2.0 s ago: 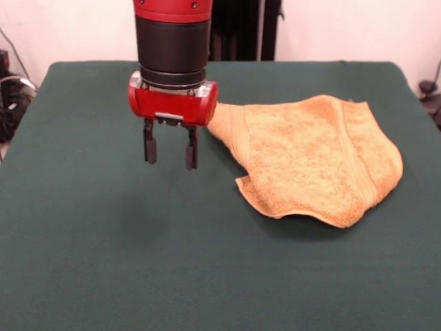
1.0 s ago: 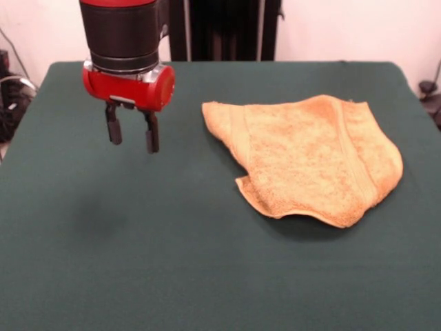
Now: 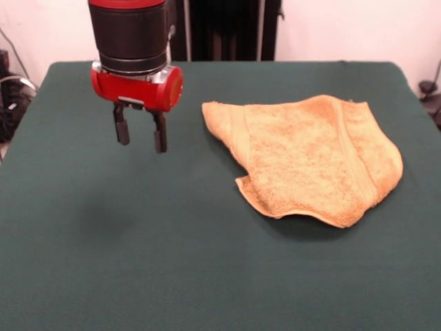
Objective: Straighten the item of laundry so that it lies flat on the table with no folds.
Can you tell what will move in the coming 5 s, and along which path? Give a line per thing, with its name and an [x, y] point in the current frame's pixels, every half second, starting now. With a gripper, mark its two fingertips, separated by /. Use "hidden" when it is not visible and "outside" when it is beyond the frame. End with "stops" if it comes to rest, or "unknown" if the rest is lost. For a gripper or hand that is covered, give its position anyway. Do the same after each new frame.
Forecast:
gripper: [157, 151]/[130, 145] [180, 153]/[152, 147] [185, 153]/[157, 147] [201, 153]/[173, 148] [223, 154]/[195, 150] [224, 154]/[196, 149] [219, 153]/[192, 149] [232, 155]/[207, 152] [255, 157]/[229, 154] [247, 161]/[220, 158] [230, 171]/[204, 167]

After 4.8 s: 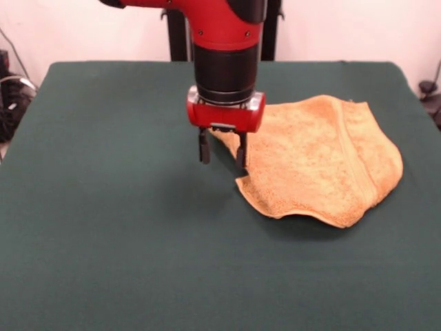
gripper: [237, 167]/[210, 163] [230, 177]/[204, 172] [233, 183]/[208, 178] [237, 183]/[211, 179] [240, 184]/[214, 180] [247, 189]/[221, 185] [252, 189]/[226, 185] [250, 189]/[224, 185] [237, 187]/[237, 187] stops

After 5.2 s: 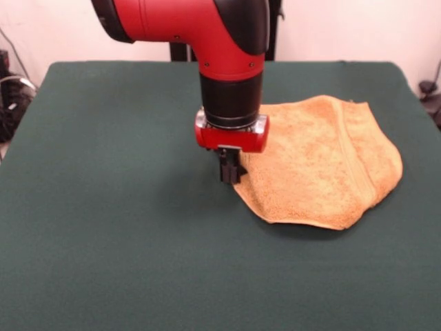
gripper: [231, 183]/[231, 183] [204, 172]/[204, 172] [187, 169]/[178, 168] [185, 170]/[159, 165] [184, 170]/[157, 165] [186, 170]/[160, 165] [188, 170]/[161, 165] [191, 168]/[164, 163] [194, 166]/[168, 161] [210, 168]/[183, 163] [228, 168]/[201, 164]

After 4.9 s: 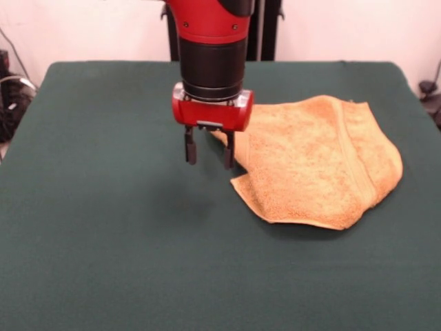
gripper: [222, 168]/[195, 164] [230, 168]/[202, 163] [230, 169]/[203, 165] [233, 171]/[205, 167] [248, 175]/[219, 171] [251, 180]/[224, 177] [240, 192]/[214, 189] [240, 193]/[214, 190] [240, 193]/[214, 190] [230, 192]/[230, 192] [230, 193]/[230, 193]

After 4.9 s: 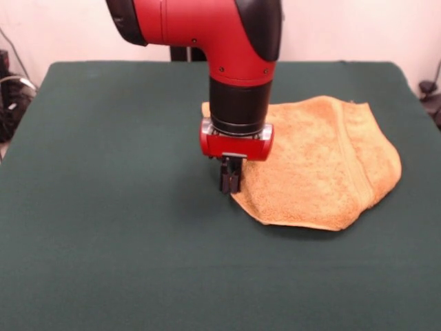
orange towel: [305, 161] [305, 161] [305, 161] [304, 161] [303, 161] [300, 161] [296, 161] stops
gripper: [230, 193]/[230, 193] [230, 193]/[230, 193] [228, 193]/[228, 193] [225, 194]/[225, 194] [219, 196]/[219, 196] [207, 196]/[207, 196] [197, 197]/[197, 197] [191, 196]/[191, 196] [172, 194]/[172, 194] [130, 183]/[130, 183] [81, 154]/[81, 154]

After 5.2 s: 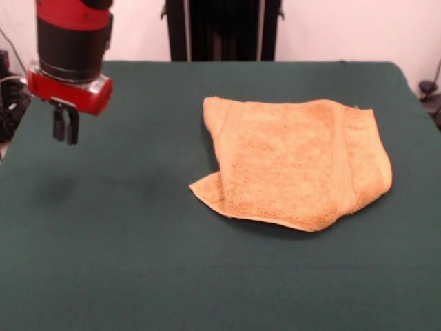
gripper: [63, 140]/[61, 139] [66, 138]/[41, 128] [83, 138]/[58, 130] [96, 131]/[71, 123] [94, 127]/[69, 118] [94, 124]/[68, 115] [109, 126]/[84, 117] [123, 128]/[97, 120] [126, 128]/[100, 121] [134, 129]/[107, 122] [137, 130]/[110, 122]

